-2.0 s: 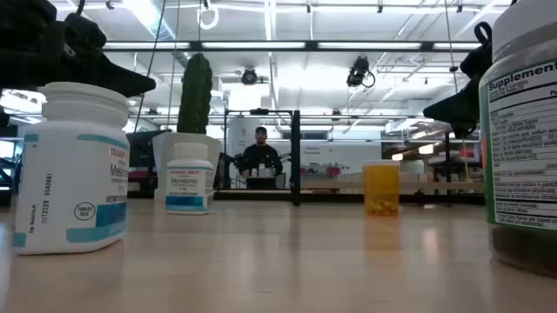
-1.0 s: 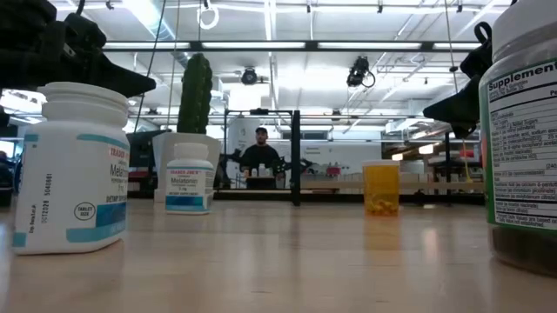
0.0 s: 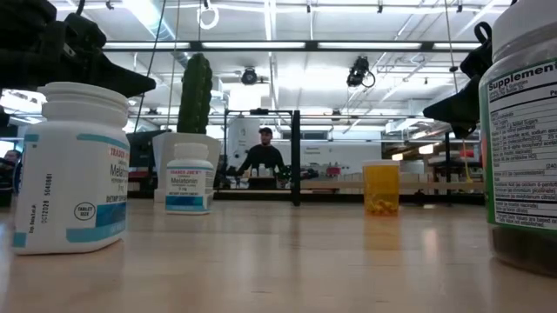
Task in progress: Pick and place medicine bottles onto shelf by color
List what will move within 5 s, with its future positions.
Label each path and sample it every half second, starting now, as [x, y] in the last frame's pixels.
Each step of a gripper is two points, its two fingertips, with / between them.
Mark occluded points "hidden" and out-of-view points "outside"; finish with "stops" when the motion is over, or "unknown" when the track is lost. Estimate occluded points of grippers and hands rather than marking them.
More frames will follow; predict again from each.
robot's left gripper: [156, 87]/[155, 86] [156, 85]/[155, 83] outside outside outside outside [218, 1]/outside [198, 21]/outside [123, 71]/[107, 49] [68, 120]/[26, 110] [63, 153]/[20, 152]
robot's right gripper: [423, 116]/[423, 116] [423, 116]/[423, 116] [423, 116]/[423, 117] [419, 103]/[418, 104] [418, 51]/[418, 52] [416, 58]/[416, 59] outside [416, 22]/[415, 36] [415, 21]/[413, 48] [413, 15]/[411, 42] [411, 11]/[413, 39]

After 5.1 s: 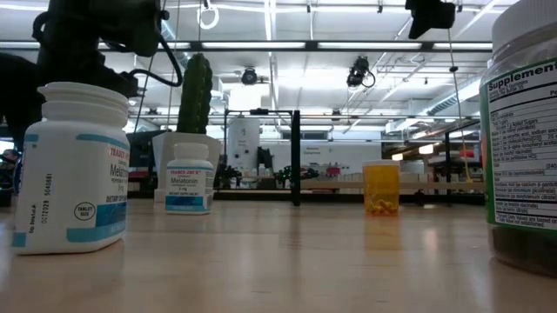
TUMS bottle with blue cap: [42, 177] [83, 148] [124, 120] [221, 80] [292, 99] [307, 152] [310, 173] [309, 178] stops
robot's left gripper: [66, 153]/[23, 153] [65, 155]/[37, 154] [113, 115]/[98, 109] [219, 65]/[219, 55] [291, 86]/[294, 79] [302, 142]/[305, 140] [310, 159]/[313, 159] [305, 152]/[308, 150] [276, 81]/[278, 68] [226, 42]/[223, 22] [168, 62]/[166, 39]
robot's right gripper: [411, 11]/[414, 39] [411, 11]/[413, 39] [408, 25]/[411, 47] [424, 21]/[428, 44] outside/[461, 24] outside/[463, 25] outside/[464, 25] outside/[464, 24] [425, 5]/[422, 30] [347, 30]/[342, 47] [312, 100]/[308, 107]

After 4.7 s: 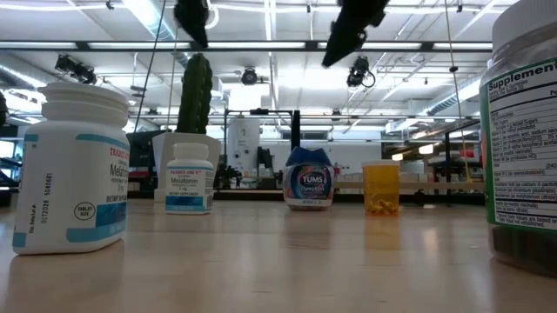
TUMS bottle with blue cap: [308, 179] [308, 179] [308, 179] [308, 179] [310, 179] [310, 179] [308, 179] [312, 172] [337, 143] stops
robot's left gripper: [205, 48]/[202, 27] [148, 69]/[144, 47] [139, 72]/[136, 50] [140, 72]/[141, 51] [140, 72]/[141, 51] [139, 72]/[141, 51] [139, 72]/[142, 51] [139, 72]/[142, 51] [140, 72]/[142, 51] [142, 71]/[146, 49] [147, 69]/[153, 46]
robot's right gripper: [330, 54]/[326, 68] [307, 125]/[303, 130] [307, 143]/[303, 148] [309, 148]/[302, 152] [303, 143]/[298, 147] [322, 165]/[315, 168] [316, 164]/[310, 167] [313, 163]/[311, 166] [344, 114]/[344, 120] [341, 120]/[349, 123] [335, 132]/[344, 134]

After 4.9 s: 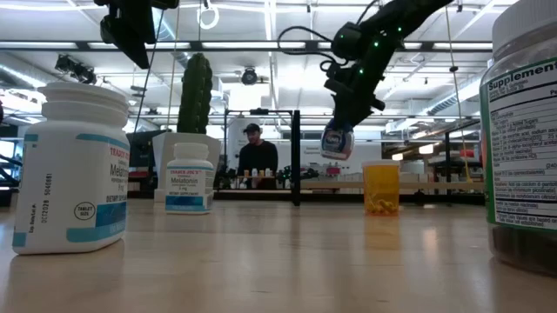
TUMS bottle with blue cap: [338, 140] [331, 150] [325, 158] [320, 159] stops
robot's left gripper: [147, 69]/[152, 46] [147, 69]/[154, 45] [146, 69]/[155, 46] [146, 69]/[155, 46] [146, 69]/[155, 46] [151, 70]/[158, 49] [160, 67]/[166, 47] [164, 66]/[170, 44] [162, 55]/[163, 26] [153, 47]/[148, 14] [153, 47]/[148, 14]
robot's right gripper: [334, 129]/[344, 131] [318, 138]/[327, 140] [319, 148]/[329, 150] [315, 147]/[325, 149] [313, 146]/[326, 150] [327, 116]/[341, 121] [344, 88]/[357, 99] [356, 66]/[378, 81] [376, 126]/[413, 135] [364, 151]/[411, 158] [355, 166]/[404, 175]

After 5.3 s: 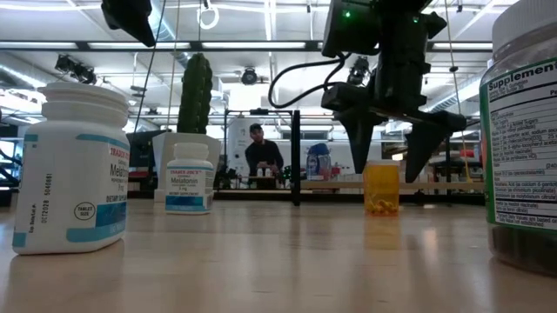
orange pill bottle: [381, 188] [385, 188] [375, 178] [342, 134] [335, 121] [333, 138] [329, 154] [326, 159] [328, 164] stops
robot's left gripper: [153, 47]/[148, 14] [152, 47]/[149, 14] [152, 47]/[148, 15] [150, 48]/[147, 16] [150, 49]/[152, 16] [156, 52]/[164, 22] [157, 53]/[167, 22] [159, 54]/[170, 25] [159, 54]/[169, 24] [159, 54]/[169, 24] [165, 56]/[175, 30]
robot's right gripper: [360, 175]/[408, 184] [365, 175]/[400, 182] [355, 164]/[385, 172] [321, 112]/[340, 121] [328, 107]/[340, 114] [326, 129]/[337, 133] [323, 147]/[334, 150] [319, 145]/[331, 150] [320, 146]/[334, 150] [315, 146]/[331, 149] [321, 128]/[336, 132]

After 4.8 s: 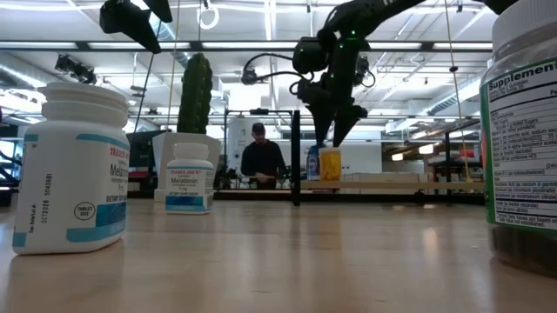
robot's left gripper: [159, 54]/[169, 24] [160, 72]/[156, 60] [155, 80]/[138, 68] [107, 96]/[90, 75] [95, 68]/[84, 36] [94, 68]/[86, 36] [89, 72]/[86, 40] [91, 77]/[92, 47] stops
robot's right gripper: [320, 142]/[335, 146] [324, 95]/[338, 102] [297, 42]/[309, 59] [243, 8]/[254, 28] [200, 52]/[215, 71] [197, 82]/[214, 99] [183, 106]/[200, 123] [179, 134]/[197, 146] [179, 133]/[198, 144] [179, 142]/[199, 151] [177, 153]/[199, 161]

